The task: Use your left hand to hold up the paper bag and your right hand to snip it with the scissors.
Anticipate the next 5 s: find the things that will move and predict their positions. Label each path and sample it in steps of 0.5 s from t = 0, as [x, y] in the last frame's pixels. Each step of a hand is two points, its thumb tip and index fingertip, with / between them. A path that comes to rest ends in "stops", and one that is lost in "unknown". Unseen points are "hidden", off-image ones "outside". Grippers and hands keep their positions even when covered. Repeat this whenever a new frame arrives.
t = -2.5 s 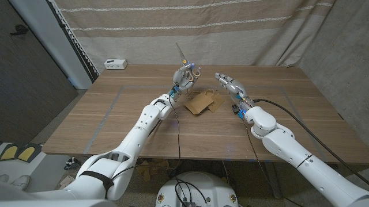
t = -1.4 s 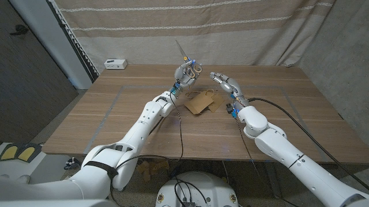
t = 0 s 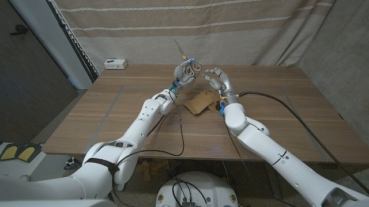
grey and yellow scissors: [189, 63] [192, 63] [195, 63] [196, 63] [196, 62] [195, 62] [197, 63] [198, 63] stops
left robot hand: [190, 60]/[187, 58] [194, 61]/[191, 58] [197, 61]/[194, 59] [198, 62]/[196, 59] [197, 61]/[195, 59] [198, 62]/[195, 59] [199, 62]/[197, 59] [200, 62]/[198, 60] [201, 62]/[198, 60] stops

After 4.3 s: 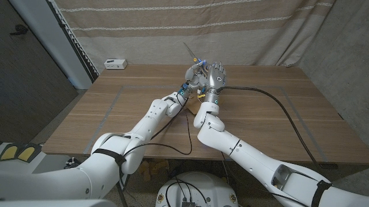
robot's right hand: [202, 69] [202, 70] [202, 71] [202, 72] [203, 73] [204, 74] [204, 75] stops

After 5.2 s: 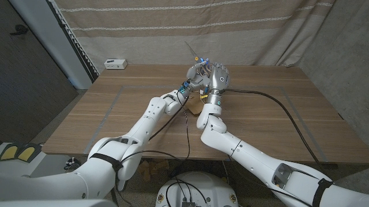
grey and yellow scissors: [201, 63] [204, 63] [208, 62] [208, 59] [207, 57] [205, 55] [204, 54] [204, 53] [202, 53] [203, 54] [205, 56]
left robot hand: [205, 62]/[201, 60] [205, 63]/[204, 59] [206, 62]/[209, 58] [205, 59]/[210, 57] [201, 56]/[207, 55] [199, 55]/[205, 53] [197, 54]/[204, 52] [196, 53]/[203, 51] [194, 52]/[202, 50] [191, 52]/[199, 49] [189, 52]/[197, 48]
right robot hand: [206, 73]/[209, 66] [208, 73]/[212, 66] [210, 73]/[215, 65] [210, 72]/[216, 63] [209, 70]/[215, 61] [208, 69]/[214, 60] [207, 68]/[213, 59] [206, 67]/[213, 58] [205, 67]/[212, 59] [206, 68]/[213, 60] [206, 69]/[215, 62]

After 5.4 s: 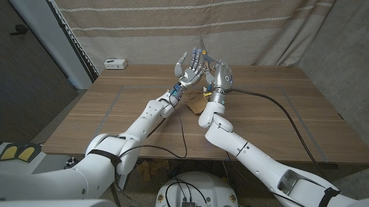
grey and yellow scissors: [206, 57] [207, 57] [207, 58] [208, 59] [208, 60] [207, 60] [206, 61] [206, 62] [208, 63] stops
left robot hand: [186, 52]/[195, 48] [180, 50]/[189, 46] [174, 49]/[182, 44] [170, 50]/[179, 46] [168, 53]/[176, 48] [168, 54]/[176, 50] [167, 55]/[175, 50] [164, 54]/[172, 49] [161, 55]/[169, 50] [159, 56]/[167, 51] [157, 57]/[165, 52]
right robot hand: [207, 70]/[216, 63] [208, 69]/[217, 64] [208, 70]/[217, 65] [208, 71]/[217, 66] [208, 73]/[217, 67] [207, 74]/[216, 68] [206, 74]/[215, 68] [206, 75]/[215, 71] [206, 76]/[214, 72] [207, 77]/[214, 74] [207, 77]/[213, 76]

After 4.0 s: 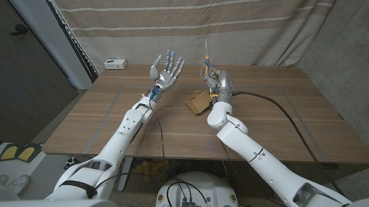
right robot hand: [206, 76]/[214, 72] [207, 77]/[214, 74] [207, 77]/[213, 76] [207, 77]/[210, 77] [206, 75]/[207, 76] [205, 73]/[204, 76] [204, 72]/[201, 77] [204, 70]/[198, 76] [204, 69]/[197, 75] [206, 68]/[197, 72] [205, 67]/[196, 70]

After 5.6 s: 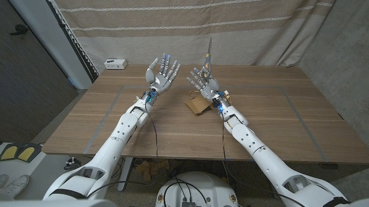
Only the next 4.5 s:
grey and yellow scissors: [208, 61] [209, 68] [209, 68] [206, 66] [201, 65] [204, 66] [201, 64] [205, 65] [208, 67] [210, 68]

